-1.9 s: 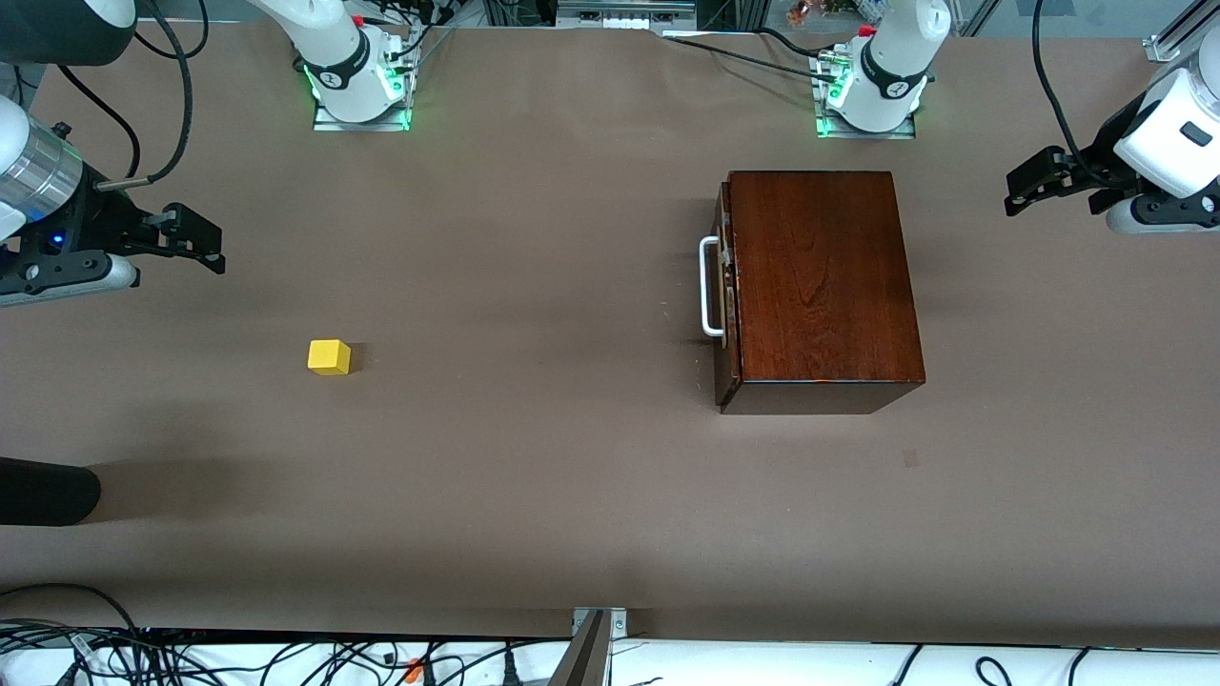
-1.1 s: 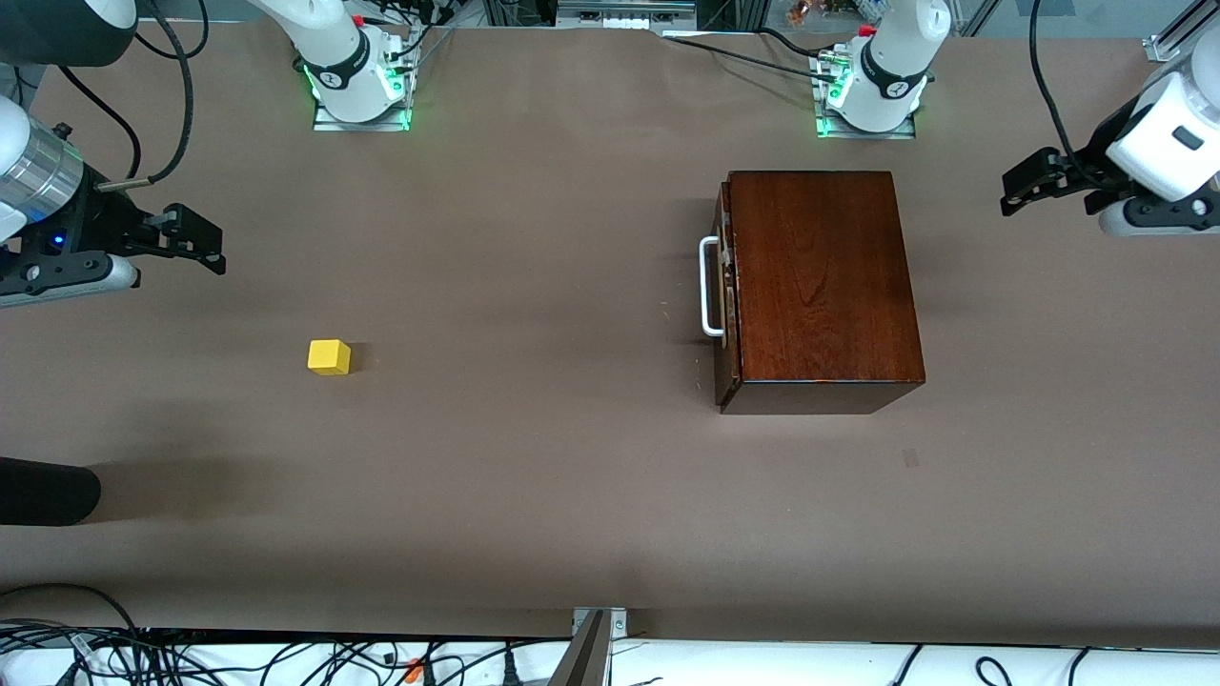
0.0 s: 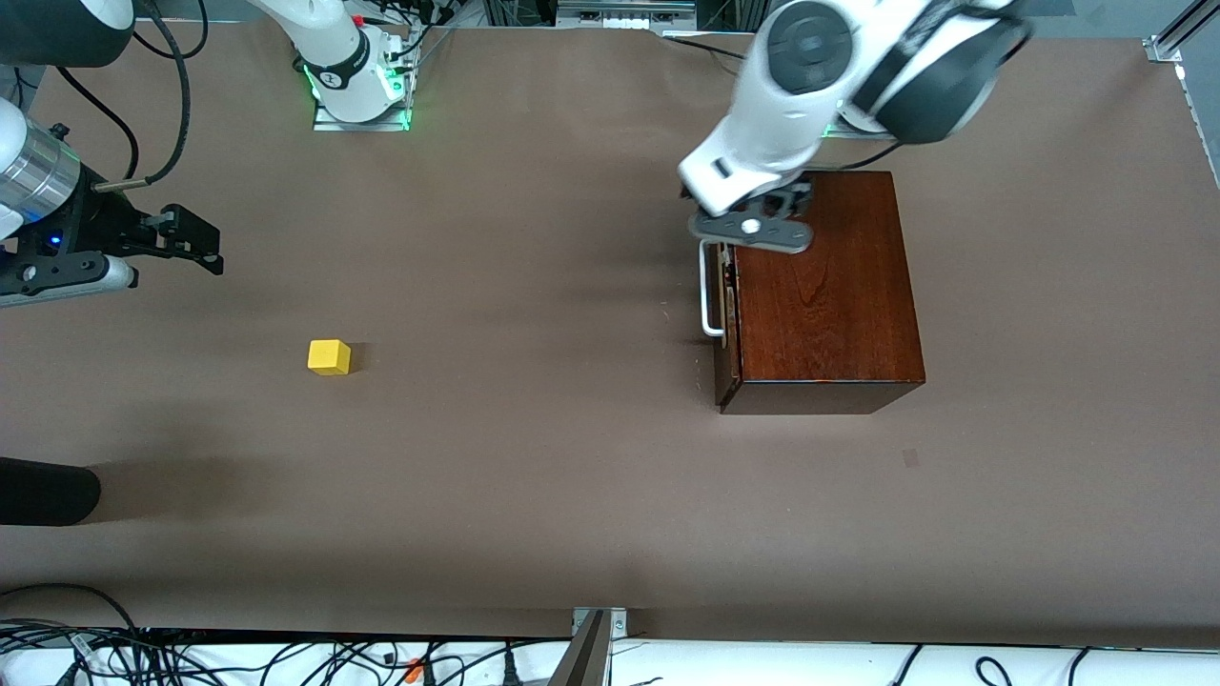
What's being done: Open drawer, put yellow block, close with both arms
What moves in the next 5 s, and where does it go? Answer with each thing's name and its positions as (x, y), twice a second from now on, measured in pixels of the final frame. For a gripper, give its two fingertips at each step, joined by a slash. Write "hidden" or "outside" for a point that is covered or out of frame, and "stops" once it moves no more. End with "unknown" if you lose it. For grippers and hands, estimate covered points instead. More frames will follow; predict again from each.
wooden drawer with white handle: (799, 286) (799, 286) (799, 286) (799, 286) (799, 286) (799, 286) (795, 286) (775, 286) (762, 286) stops
robot's left gripper: (705, 205)/(770, 215) (658, 240)/(715, 245) (657, 266)/(710, 270) (658, 273)/(711, 275) (663, 272)/(715, 274) (663, 271)/(714, 274) (651, 278)/(702, 278) (632, 281)/(684, 278) (610, 280)/(663, 277) (616, 278)/(669, 275) (646, 267)/(703, 259)

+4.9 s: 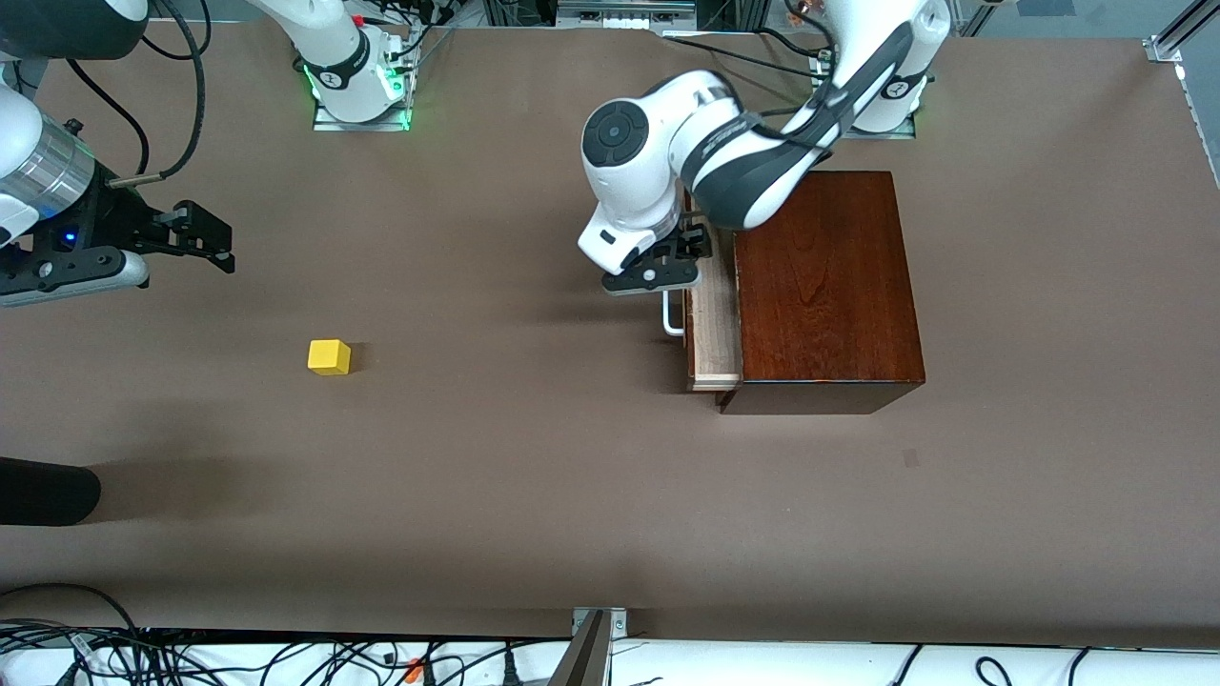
yellow block: (328, 356) (328, 356) (328, 356) (328, 356) (328, 356) (328, 356) (328, 356) (327, 357) (326, 358) (334, 360) (395, 341)
robot's left gripper: (634, 269)/(690, 263) (725, 278)/(793, 278) (898, 272)/(973, 290) (995, 245)/(1073, 259) (1000, 229)/(1076, 233) stops
robot's right gripper: (149, 280)/(228, 267) (136, 280)/(214, 269) (136, 282)/(215, 271) (181, 326)/(253, 316) (248, 364)/(308, 356) (280, 353)/(334, 353) (295, 345)/(345, 347) (301, 348)/(348, 350) (306, 352)/(339, 353) (304, 361)/(334, 360) (343, 347)/(377, 338)

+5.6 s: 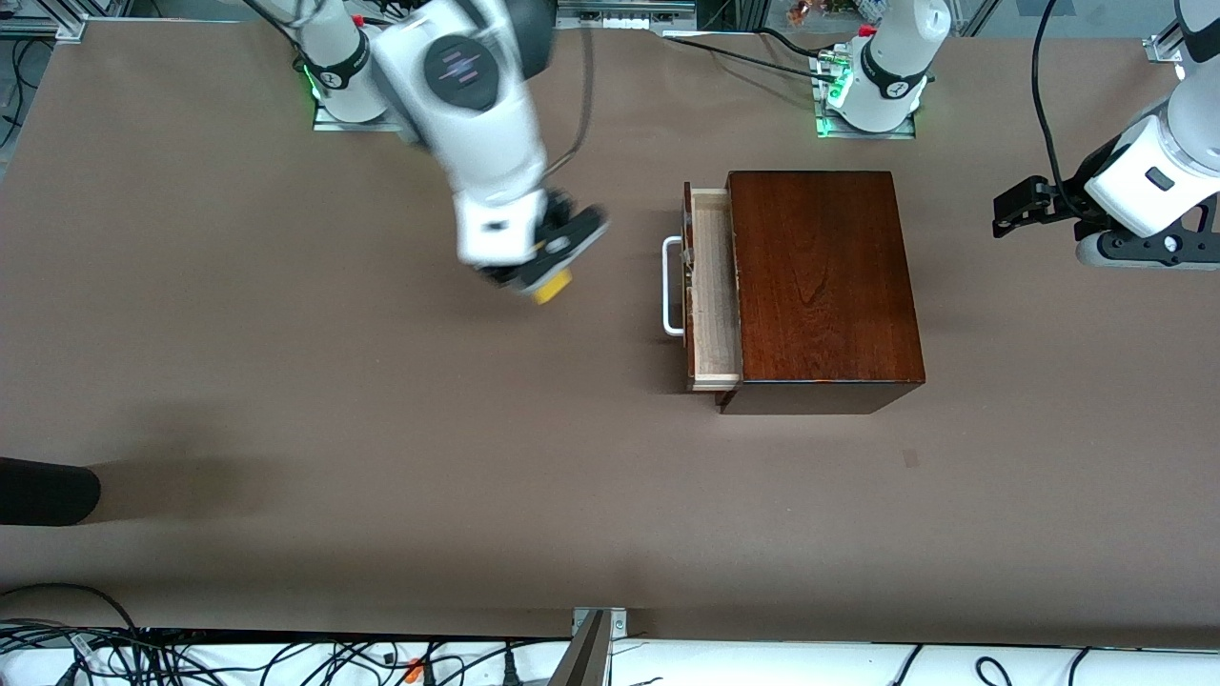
yellow block: (549, 282) (680, 223) (707, 219) (712, 233) (714, 243) (715, 251) stops
robot's left gripper: (998, 229)/(1074, 232) (998, 229)/(1074, 232) (998, 229)/(1074, 232) (998, 229)/(1074, 232) (998, 229)/(1074, 232) (998, 229)/(1074, 232) (998, 229)/(1074, 232) (998, 229)/(1074, 232) (998, 229)/(1074, 232) (997, 229)/(1073, 232) (957, 220)/(1027, 245)
robot's right gripper: (525, 280)/(554, 256) (668, 230)/(684, 203) (700, 227)/(708, 201) (706, 244)/(708, 218) (711, 253)/(712, 228) (711, 262)/(711, 237) (709, 266)/(708, 241) (708, 268)/(707, 244) (709, 269)/(708, 230) (693, 232)/(706, 186) (493, 290)/(549, 237)

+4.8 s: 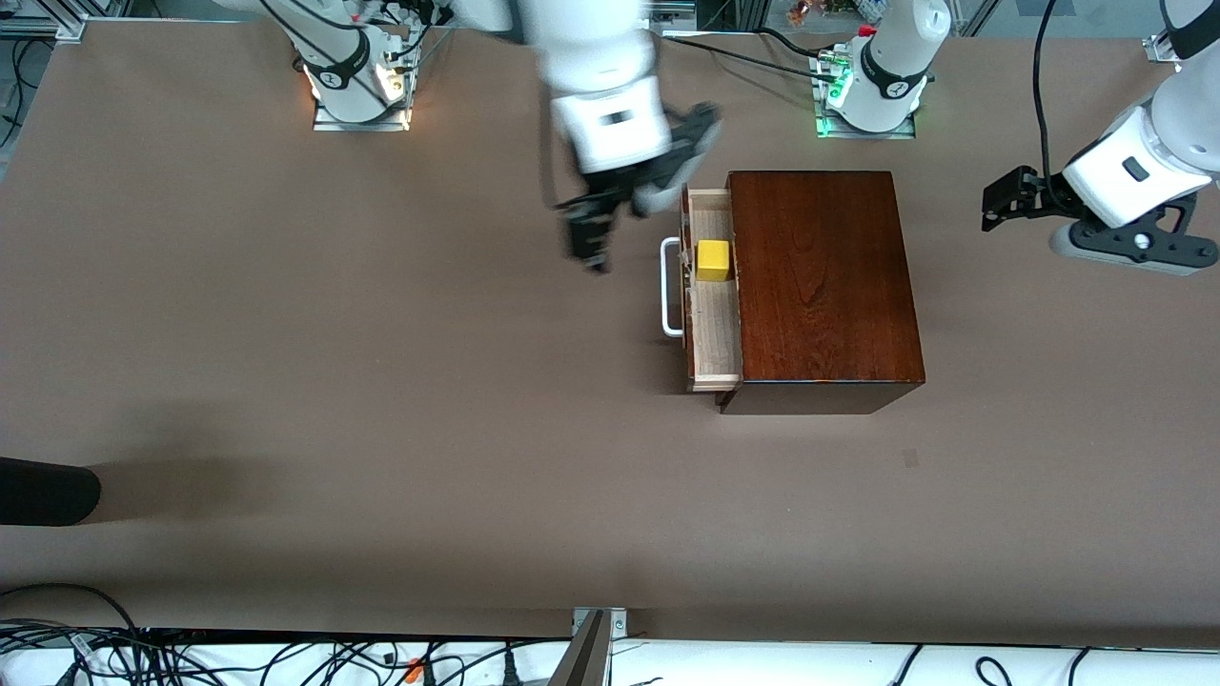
wooden drawer with white handle: (759, 286) (759, 286) (759, 286) (761, 286) (763, 286) (769, 286) (782, 287) (791, 288) stops
robot's left gripper: (987, 224)/(1064, 237) (853, 208)/(911, 248) (718, 209)/(744, 269) (649, 236)/(650, 291) (659, 255)/(656, 307) (676, 257)/(673, 310) (685, 258)/(682, 311) (693, 259)/(690, 312) stops
robot's right gripper: (599, 270)/(636, 219) (324, 298)/(399, 252) (185, 262)/(264, 232) (160, 273)/(234, 251) (164, 270)/(239, 252) (140, 272)/(219, 256) (124, 270)/(206, 256) (134, 260)/(214, 248) stops

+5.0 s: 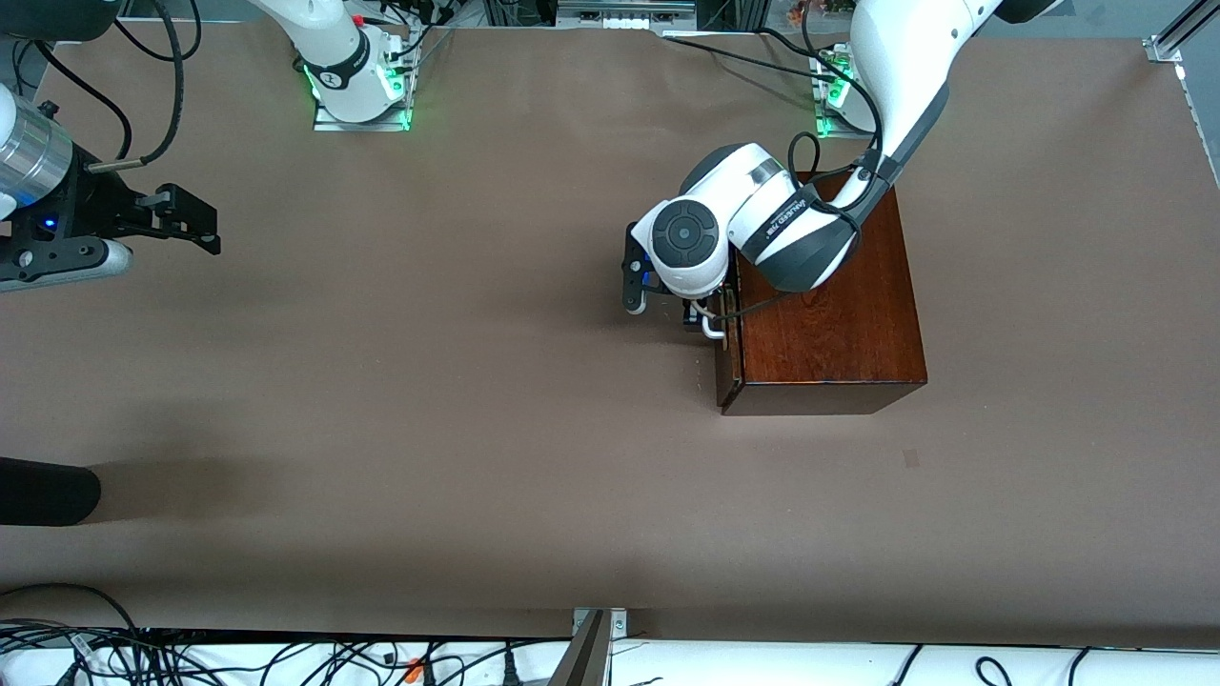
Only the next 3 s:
robot's left gripper: (700, 260)/(697, 314) (700, 260)/(698, 314) (707, 260)/(705, 314) (723, 242)/(739, 299) (836, 192)/(892, 240) (940, 215)/(1010, 252) (1003, 233)/(1083, 240)

